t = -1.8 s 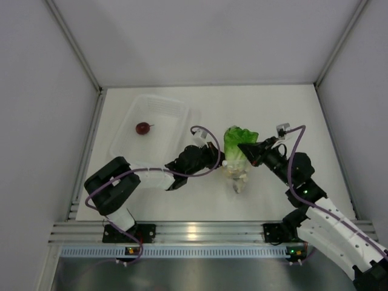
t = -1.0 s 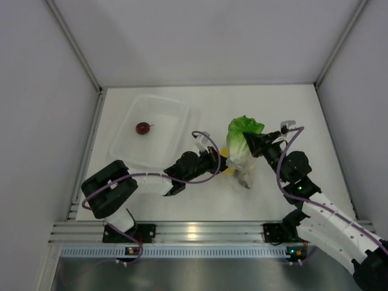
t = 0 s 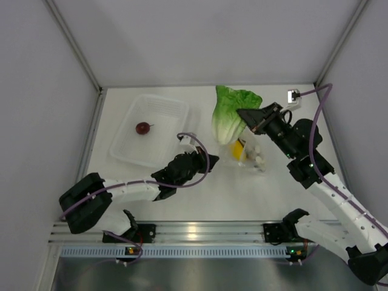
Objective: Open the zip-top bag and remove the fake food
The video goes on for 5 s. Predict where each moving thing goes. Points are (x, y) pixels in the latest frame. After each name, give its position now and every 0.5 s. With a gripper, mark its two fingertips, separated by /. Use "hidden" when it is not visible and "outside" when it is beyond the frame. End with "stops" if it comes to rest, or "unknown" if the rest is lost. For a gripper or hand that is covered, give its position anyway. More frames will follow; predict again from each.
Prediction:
green lettuce head: (232, 112) (217, 105) (196, 99) (168, 103) (163, 119) (160, 125) stops
clear zip-top bag: (244, 153) (236, 154) (229, 156) (224, 161) (223, 162) (224, 159) (227, 157) (228, 155) (228, 159) (228, 160) (225, 164)
yellow mango: (238, 150) (234, 151) (230, 153) (228, 155) (228, 156) (227, 156) (225, 156) (225, 155) (225, 156) (229, 154) (222, 157)
gray toy fish: (250, 154) (244, 157) (239, 159) (236, 161) (235, 161) (235, 162) (235, 161) (237, 162) (235, 162) (240, 162) (234, 166)
dark red round fruit: (143, 128) (143, 128) (143, 128) (143, 128) (138, 137) (132, 148) stops
robot's left gripper: (218, 157)/(218, 157) (210, 155)/(210, 155) (204, 164)/(204, 164) (198, 172)/(198, 172) (196, 171)/(196, 171) (198, 163)/(198, 163) (202, 156)/(202, 156) (206, 154)/(206, 154) (201, 153)/(201, 153) (201, 154)/(201, 153) (203, 147)/(211, 147)
robot's right gripper: (239, 109)/(239, 110) (225, 109)/(226, 109) (200, 93)/(201, 93) (170, 100)/(171, 100) (152, 108)/(168, 106) (173, 102)/(190, 97) (215, 130)/(230, 125) (235, 142)/(239, 141) (254, 144)/(255, 144) (252, 140)/(252, 140) (243, 144)/(243, 144)

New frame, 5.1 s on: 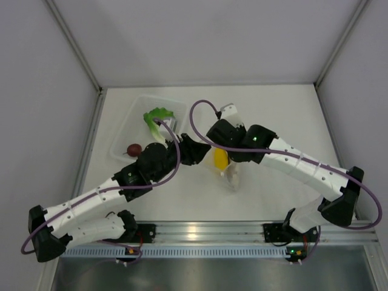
clear zip-top bag: (224, 165) (221, 164) (225, 165) (230, 165) (234, 164) (236, 163) (235, 159) (235, 164) (238, 167) (249, 166) (255, 165)
yellow mango: (221, 158) (217, 162) (218, 164) (224, 164) (227, 160) (231, 162) (230, 155) (234, 160) (240, 165) (249, 165) (255, 162)
gray toy fish: (232, 167) (230, 165) (232, 166) (235, 170) (237, 170) (242, 167) (239, 165) (240, 169) (243, 172) (249, 171) (254, 170)
robot's left gripper: (202, 145)/(210, 145) (214, 143)/(215, 143) (222, 152)/(224, 152) (221, 160)/(223, 160) (230, 166)/(230, 167) (233, 174)/(234, 174) (227, 167)/(231, 169) (229, 161)/(235, 162) (238, 156)/(246, 158) (245, 159)/(255, 164) (252, 158)/(264, 164)
robot's right gripper: (240, 143)/(240, 143) (234, 144)/(234, 144) (232, 145)/(232, 145) (239, 152)/(239, 152) (237, 149)/(237, 149) (237, 144)/(237, 144) (235, 145)/(235, 145) (232, 157)/(232, 157) (243, 151)/(244, 151) (254, 159)/(254, 159) (255, 163)/(256, 163)

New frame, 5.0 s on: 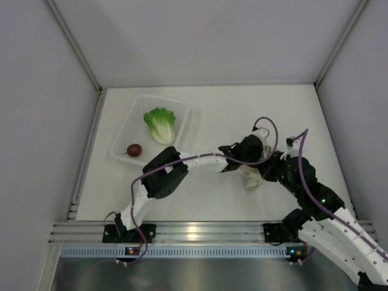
clear zip-top bag: (255, 165) (255, 165) (253, 168) (251, 169) (245, 171) (237, 169) (236, 166) (235, 165) (237, 164) (236, 166) (235, 169)
yellow mango: (255, 162) (256, 162) (255, 164) (250, 166) (240, 160) (233, 155) (221, 157) (195, 151) hidden hidden (149, 152)
gray toy fish: (254, 170) (255, 170) (255, 173) (256, 173) (250, 174) (246, 173) (246, 172) (246, 170) (248, 170) (247, 170) (244, 170)
robot's left gripper: (252, 158)/(264, 164) (254, 159)/(265, 164) (245, 166)/(255, 172) (237, 170)/(248, 176) (228, 161)/(239, 166) (222, 157)/(234, 160) (216, 162)/(227, 164) (187, 156)/(199, 157) (142, 144)/(155, 140) (137, 145)/(155, 139) (143, 139)/(163, 133)
robot's right gripper: (255, 163)/(256, 163) (257, 165)/(257, 165) (259, 155)/(260, 155) (254, 156)/(254, 156) (245, 161)/(245, 160) (240, 164)/(240, 164) (240, 162)/(240, 162) (243, 156)/(243, 156) (245, 156)/(245, 156) (243, 157)/(243, 157) (239, 159)/(240, 159)

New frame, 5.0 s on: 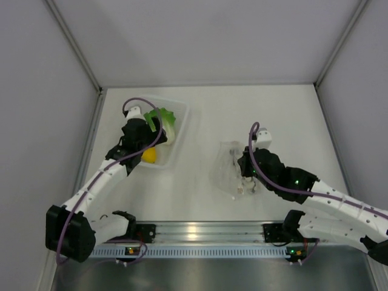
clear zip-top bag: (235, 169) (224, 166) (219, 163) (227, 166) (237, 169) (244, 173) (247, 177) (245, 180) (241, 183) (233, 177) (221, 167)
gray toy fish: (244, 170) (228, 170) (219, 169) (229, 173) (236, 176) (242, 179) (243, 182) (240, 185) (238, 184) (231, 178) (222, 164)
robot's left gripper: (145, 138)/(164, 132) (185, 137)/(199, 139) (214, 151)/(219, 152) (220, 158)/(220, 158) (237, 166)/(242, 167) (240, 174)/(252, 178) (246, 179)/(250, 181) (239, 183)/(246, 186) (238, 183)/(245, 187) (228, 175)/(235, 178) (216, 160)/(223, 161)
robot's right gripper: (239, 160)/(239, 160) (229, 156)/(230, 156) (222, 152)/(222, 152) (231, 155)/(231, 155) (252, 163)/(252, 163) (259, 167)/(260, 167) (260, 168)/(260, 168) (259, 168)/(259, 168) (253, 166)/(253, 166) (242, 166)/(242, 166) (226, 172)/(226, 172)

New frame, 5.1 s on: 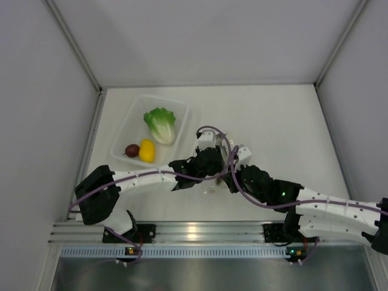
clear zip-top bag: (218, 164) (216, 159) (212, 158) (208, 158) (203, 158) (202, 158) (208, 155) (215, 152) (224, 154) (230, 154) (235, 155)
gray toy fish: (220, 161) (218, 156) (213, 156) (207, 158) (201, 159) (200, 158) (207, 158) (216, 164) (225, 172) (229, 174) (212, 157)
robot's left gripper: (215, 159)/(222, 160) (212, 157)/(219, 157) (213, 165)/(219, 164) (201, 161)/(207, 159) (198, 161)/(202, 157) (196, 159)/(200, 155) (207, 159)/(209, 154) (216, 167)/(219, 163) (223, 173)/(227, 171) (229, 174)/(232, 174) (215, 154)/(219, 154)
robot's right gripper: (222, 176)/(222, 176) (224, 174)/(224, 174) (229, 169)/(229, 169) (215, 177)/(215, 177) (212, 174)/(213, 174) (210, 176)/(210, 176) (219, 167)/(220, 166) (227, 158)/(227, 158) (238, 162)/(238, 162) (245, 160)/(245, 160) (248, 159)/(248, 159)

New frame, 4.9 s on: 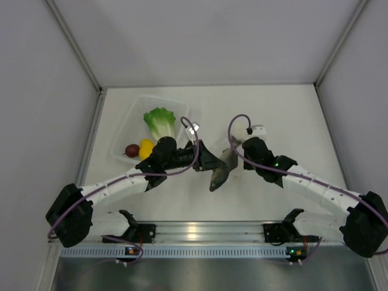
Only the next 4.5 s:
clear zip-top bag: (234, 154) (236, 157) (238, 161) (242, 159) (250, 152) (265, 142) (276, 133) (276, 136) stops
gray toy fish: (224, 165) (178, 136) (150, 134) (147, 144) (154, 146) stops
robot's left gripper: (222, 163)/(225, 163) (176, 129)/(182, 126) (142, 135)/(147, 132) (138, 144)/(152, 134) (137, 143)/(152, 136) (129, 151)/(147, 147) (126, 157)/(145, 151) (123, 157)/(142, 151) (116, 154)/(136, 147) (114, 155)/(136, 151)
robot's right gripper: (247, 159)/(247, 159) (249, 160)/(249, 160) (251, 162)/(251, 162) (251, 163)/(252, 163) (254, 155)/(255, 155) (288, 137)/(288, 137) (275, 130)/(283, 129) (265, 120)/(287, 120) (277, 132)/(304, 133) (283, 149)/(308, 149)

